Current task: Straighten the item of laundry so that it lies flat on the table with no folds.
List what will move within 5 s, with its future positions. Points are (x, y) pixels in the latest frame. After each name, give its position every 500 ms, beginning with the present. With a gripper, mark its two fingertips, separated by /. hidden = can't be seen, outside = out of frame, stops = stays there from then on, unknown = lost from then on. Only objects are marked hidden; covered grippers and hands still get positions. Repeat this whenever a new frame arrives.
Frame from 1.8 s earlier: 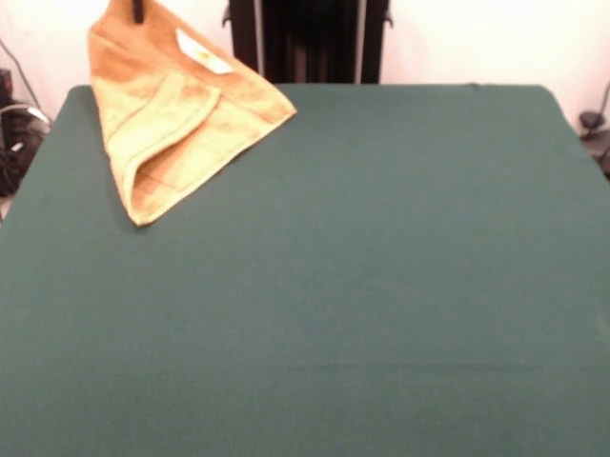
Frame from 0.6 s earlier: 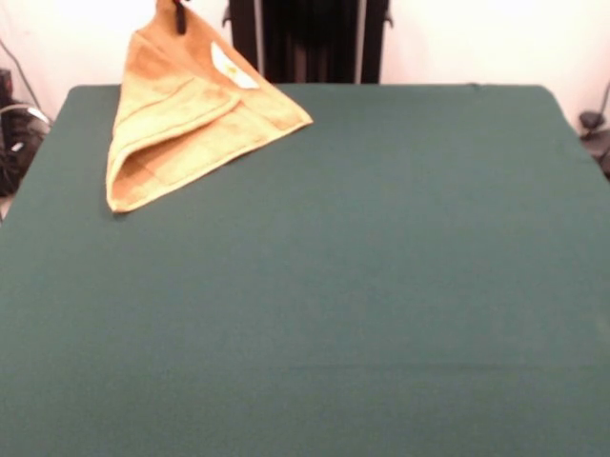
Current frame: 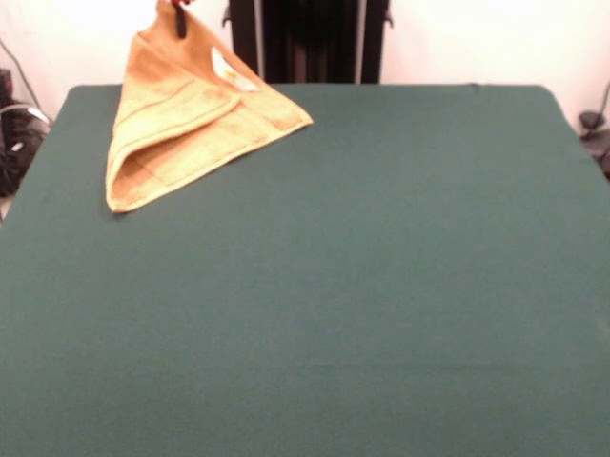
orange towel: (187, 112) (186, 113) (186, 113) (186, 113) (187, 113) (188, 114) (190, 114) (191, 114) (194, 115) (217, 122) (257, 137)
gripper: (185, 33)/(185, 33) (183, 34)/(183, 34) (181, 35)/(181, 35) (180, 35)/(180, 35) (182, 36)/(182, 36) (189, 38)/(189, 38) (199, 41)/(199, 41) (203, 43)/(203, 43) (204, 43)/(204, 43) (238, 50)/(238, 50) (319, 66)/(319, 66)

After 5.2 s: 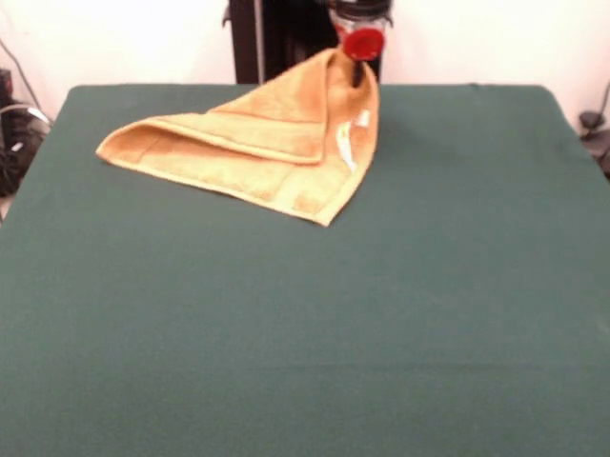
orange towel: (274, 145) (297, 152) (307, 154) (328, 157) (336, 159) stops
gripper: (360, 80)/(360, 80) (402, 98)/(402, 98) (420, 109)/(420, 109) (447, 127)/(447, 127) (459, 143)/(459, 143) (461, 146)/(461, 146) stops

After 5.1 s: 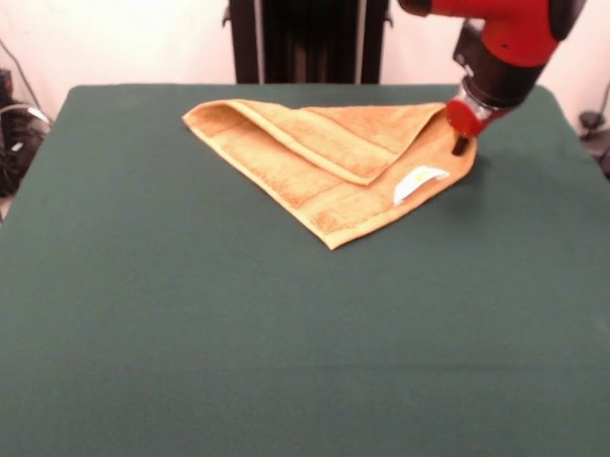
orange towel: (337, 160) (337, 160) (337, 160) (337, 161) (336, 166) (341, 183) (351, 207) (356, 224) (357, 229) stops
gripper: (463, 150)/(463, 150) (464, 152)/(464, 152) (466, 154)/(466, 154) (467, 157)/(467, 157) (468, 175)/(468, 175) (470, 223)/(470, 223) (477, 281)/(477, 281) (481, 298)/(481, 298) (483, 306)/(483, 306) stops

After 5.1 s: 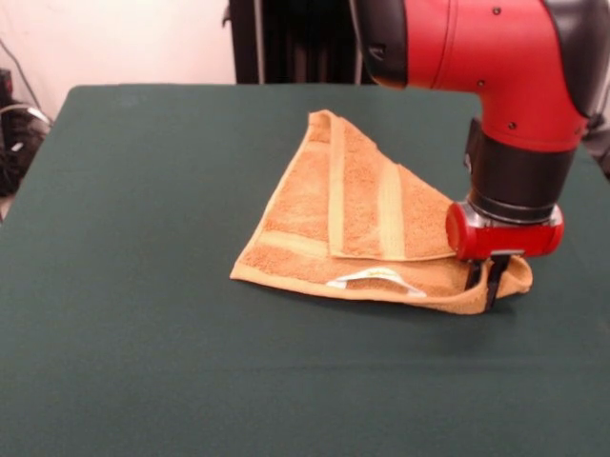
orange towel: (357, 229) (358, 230) (360, 231) (369, 236) (379, 241) (380, 243) (380, 243) (382, 243) stops
gripper: (483, 305)/(483, 305) (483, 306)/(483, 306) (487, 305)/(487, 305) (495, 306)/(495, 306) (522, 309)/(522, 309) (524, 310)/(524, 310) (524, 310)/(524, 310) (528, 309)/(528, 309) (528, 309)/(528, 309) (531, 308)/(531, 308) (535, 308)/(528, 308)

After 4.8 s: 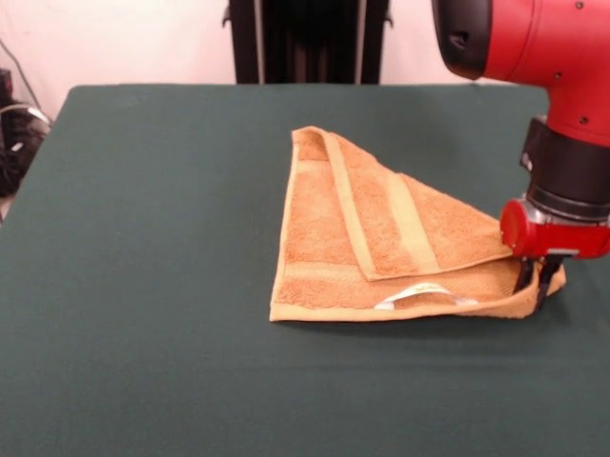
orange towel: (385, 244) (385, 247) (385, 246) (386, 246) (393, 250) stops
gripper: (531, 308)/(531, 308) (545, 308)/(509, 307) (545, 308)/(509, 307) (548, 281)/(512, 280) (573, 143)/(532, 141) (585, 63)/(537, 63) (519, 86)/(472, 82) (458, 110)/(415, 105) (430, 129)/(391, 124) (416, 147)/(379, 143) (396, 156)/(360, 153)

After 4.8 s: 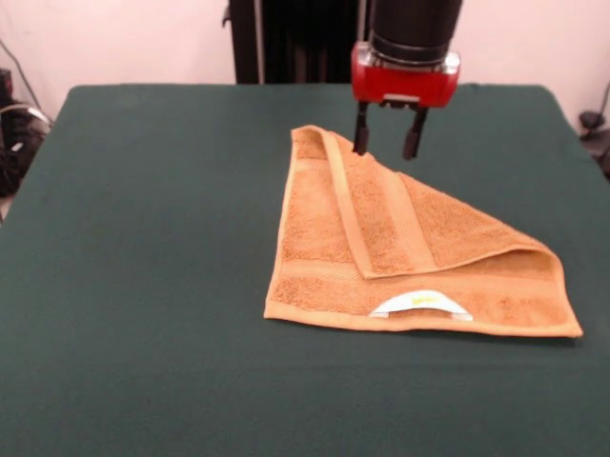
gripper: (405, 155)/(369, 151) (390, 159)/(354, 156) (377, 171)/(342, 169) (371, 179)/(336, 176) (383, 157)/(347, 154) (387, 148)/(350, 145) (386, 162)/(348, 160) (383, 214)/(345, 211) (384, 233)/(345, 231) (392, 237)/(353, 236) (394, 248)/(354, 247)

